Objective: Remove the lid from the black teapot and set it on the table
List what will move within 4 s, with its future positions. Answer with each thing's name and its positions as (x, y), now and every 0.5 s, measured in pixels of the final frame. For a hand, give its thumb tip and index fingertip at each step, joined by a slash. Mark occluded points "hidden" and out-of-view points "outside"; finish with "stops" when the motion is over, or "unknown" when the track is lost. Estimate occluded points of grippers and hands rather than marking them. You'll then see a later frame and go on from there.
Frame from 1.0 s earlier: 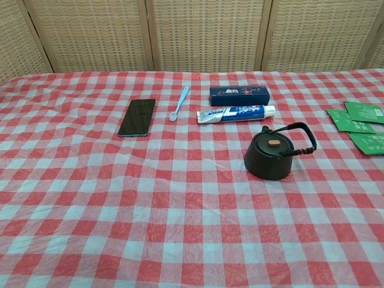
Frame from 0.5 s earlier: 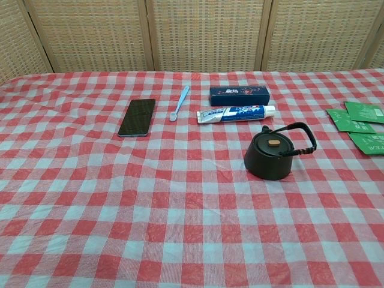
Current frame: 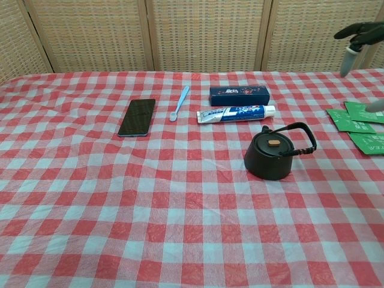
black teapot lid: (273, 145) (273, 145) (273, 145) (273, 145) (273, 145) (272, 143) (245, 136) (226, 155) (225, 168)
robot hand: (367, 109)/(343, 76) (297, 125)/(287, 112) (278, 139)/(271, 128) (280, 143)/(275, 136) (278, 146)/(274, 139) (275, 143)/(273, 137) (251, 135)/(246, 129) (231, 154)/(227, 148) (234, 159)/(210, 122)

